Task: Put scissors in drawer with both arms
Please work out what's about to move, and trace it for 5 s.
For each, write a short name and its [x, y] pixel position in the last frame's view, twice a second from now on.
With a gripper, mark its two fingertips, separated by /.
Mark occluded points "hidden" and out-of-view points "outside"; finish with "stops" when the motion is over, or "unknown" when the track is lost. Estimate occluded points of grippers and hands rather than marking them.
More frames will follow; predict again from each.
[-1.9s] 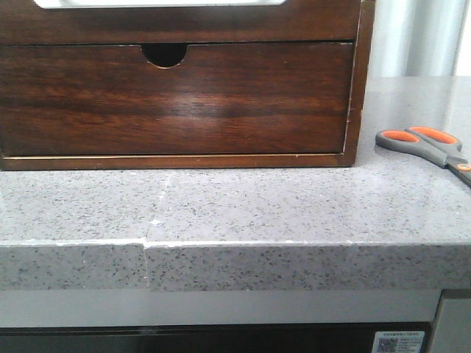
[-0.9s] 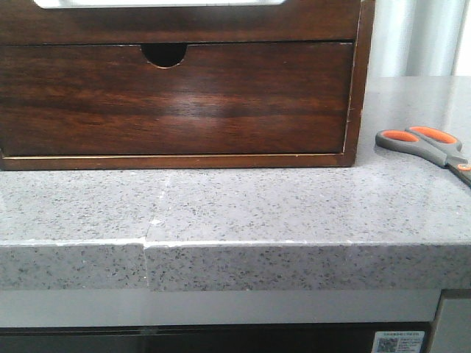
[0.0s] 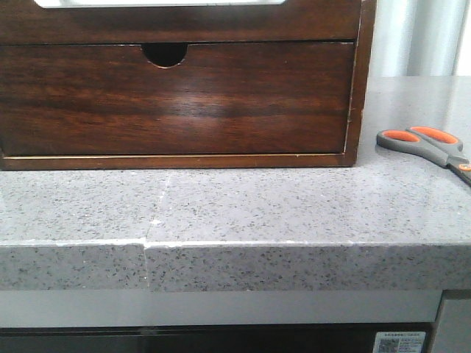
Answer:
left gripper: outside outside outside outside outside outside outside [120, 22]/[110, 0] [116, 9]/[113, 0] [113, 3]/[111, 0] [100, 1]/[99, 0]

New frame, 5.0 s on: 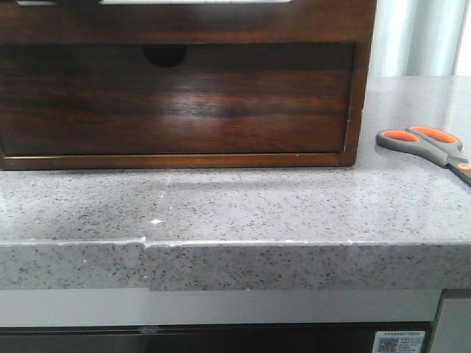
wooden drawer with white handle: [182, 18] [187, 15] [199, 18] [202, 23] [204, 28] stops
right gripper: outside outside outside outside outside outside outside outside [458, 139]/[470, 135] [454, 152]/[470, 146] [451, 165]/[470, 157]

